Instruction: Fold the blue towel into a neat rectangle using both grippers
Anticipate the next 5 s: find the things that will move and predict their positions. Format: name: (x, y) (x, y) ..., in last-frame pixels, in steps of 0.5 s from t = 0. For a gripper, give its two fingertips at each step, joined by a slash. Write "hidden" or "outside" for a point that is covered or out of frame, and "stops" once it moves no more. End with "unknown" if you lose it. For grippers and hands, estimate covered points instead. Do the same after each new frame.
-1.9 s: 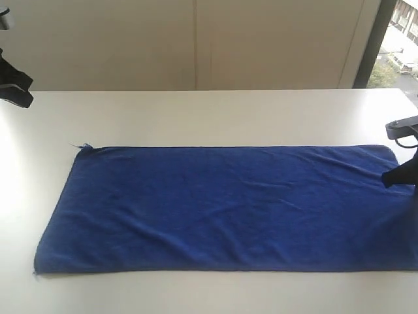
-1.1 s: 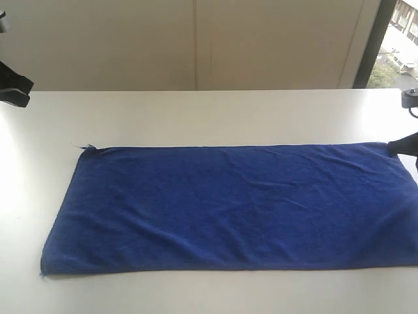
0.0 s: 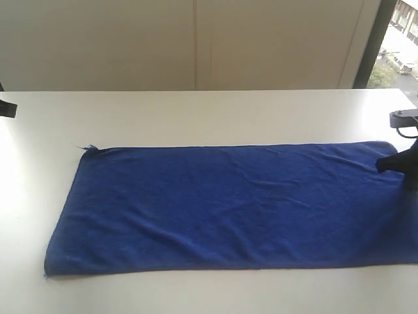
blue towel: (240, 209) (250, 209) (218, 209) (187, 209) (173, 210) (169, 210) stops
robot's right gripper: (412, 190)/outside outside (330, 178)/(330, 178) (186, 161)/(187, 161) (111, 171)/(112, 171) (96, 175)/(126, 153) (168, 180)/(189, 167) (158, 193)/(176, 184) (159, 188)/(176, 179) (155, 193)/(167, 188) (162, 181)/(163, 181)

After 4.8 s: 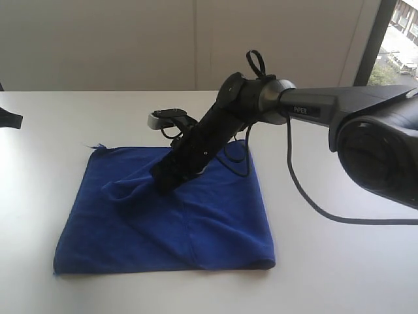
blue towel: (167, 210) (168, 208) (172, 204) (183, 200) (185, 200) (185, 200) (185, 200) (185, 199) (185, 198) (184, 201) (184, 202)
robot's left gripper: outside outside (62, 92)/(85, 114) (129, 93)/(146, 120) (184, 95)/(206, 119) (221, 140)/(237, 168) (231, 159)/(241, 190) (232, 163)/(241, 193) (231, 163)/(238, 186) (226, 160)/(238, 201) (223, 155)/(233, 194)
robot's right gripper: (158, 192)/(163, 190) (205, 137)/(206, 136) (239, 112)/(240, 111) (266, 91)/(267, 90) (270, 91)/(270, 90) stops

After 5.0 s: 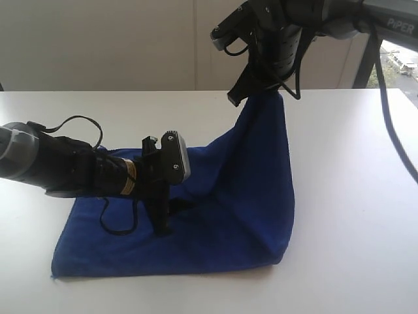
blue towel: (184, 202) (185, 201) (187, 201) (187, 201) (187, 201) (187, 201) (187, 200) (180, 204) (169, 209) (162, 211) (160, 211)
robot's left gripper: (223, 155)/(233, 194) (228, 155)/(238, 186) (231, 162)/(239, 194) (227, 156)/(234, 188) (230, 156)/(236, 182) (233, 169)/(234, 177) (227, 154)/(228, 156) (171, 114)/(172, 116) (143, 88)/(144, 90) (122, 85)/(123, 88) (120, 102)/(121, 104)
robot's right gripper: (270, 91)/(271, 91) (268, 88)/(269, 87) (268, 88)/(268, 87) (268, 88)/(268, 87) (268, 88)/(268, 87) (268, 88)/(268, 87) (268, 88)/(268, 87) (258, 93)/(259, 93) (168, 136)/(168, 136) (105, 177)/(106, 176) (84, 196)/(86, 195)

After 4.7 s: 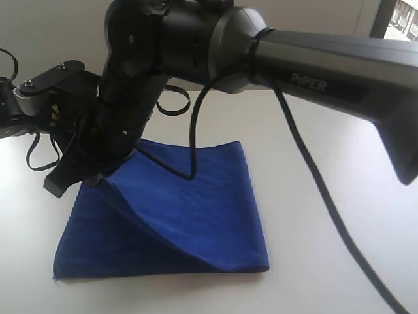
blue towel: (161, 211) (158, 211) (156, 211) (154, 211) (153, 211) (153, 211) (153, 211) (161, 209) (212, 196) (240, 201) (246, 201)
robot's left gripper: (121, 90)/(122, 92) (120, 109)/(120, 111) (112, 112)/(113, 115) (101, 108)/(108, 128) (82, 90)/(90, 121) (50, 106)/(53, 107) (117, 173)/(119, 173) (107, 157)/(109, 157) stops
robot's right gripper: (90, 180)/(91, 180) (73, 205)/(74, 204) (57, 233)/(60, 232) (27, 266)/(63, 238) (89, 216)/(116, 187) (206, 136)/(215, 130) (221, 161)/(222, 161) (223, 168)/(223, 168) (273, 169)/(274, 169) (317, 184)/(317, 184) (290, 152)/(290, 152)

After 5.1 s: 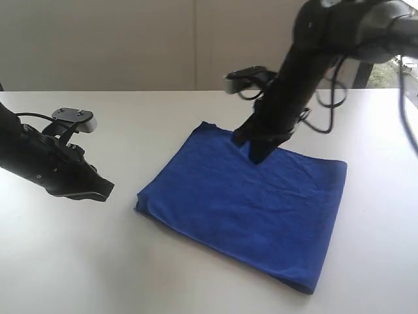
blue towel: (246, 201) (244, 202) (215, 188) (215, 188) (216, 190) (206, 210) (200, 221) stops
robot's left gripper: (107, 157)/(109, 157) (106, 154)/(108, 155) (105, 152)/(107, 153) (105, 152)/(107, 152) (105, 151)/(107, 151) (105, 152)/(107, 152) (108, 158)/(110, 159) (123, 194)/(123, 196) (120, 222)/(120, 228) (128, 217)/(124, 259) (133, 221)/(129, 259)
robot's right gripper: (258, 160)/(258, 160) (198, 217)/(198, 217) (161, 182)/(161, 182) (272, 158)/(272, 158) (295, 205)/(295, 205) (274, 254)/(274, 254) (265, 246)/(266, 246) (273, 199)/(273, 198) (308, 271)/(307, 265) (298, 293)/(288, 247) (296, 304)/(286, 260)

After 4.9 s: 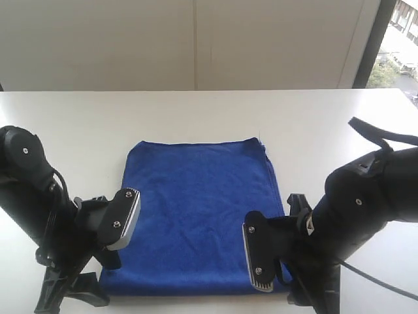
blue towel: (200, 221) (200, 223) (200, 226) (199, 225) (196, 212) (195, 204) (195, 197) (194, 191) (192, 185) (190, 180) (189, 179)
robot's left gripper: (133, 220)/(128, 260) (134, 219)/(130, 256) (134, 225)/(130, 262) (130, 252)/(129, 256) (121, 197)/(121, 201) (121, 131)/(122, 135) (124, 117)/(125, 121) (145, 100)/(146, 103) (157, 97)/(158, 100) (141, 96)/(142, 99) (139, 99)/(141, 102)
robot's right gripper: (295, 301)/(285, 257) (292, 302)/(284, 263) (293, 300)/(287, 271) (301, 296)/(300, 294) (291, 255)/(291, 253) (281, 193)/(282, 192) (275, 171)/(276, 170) (268, 162)/(269, 161) (272, 157)/(273, 156) (262, 152)/(263, 152) (258, 160)/(259, 159)

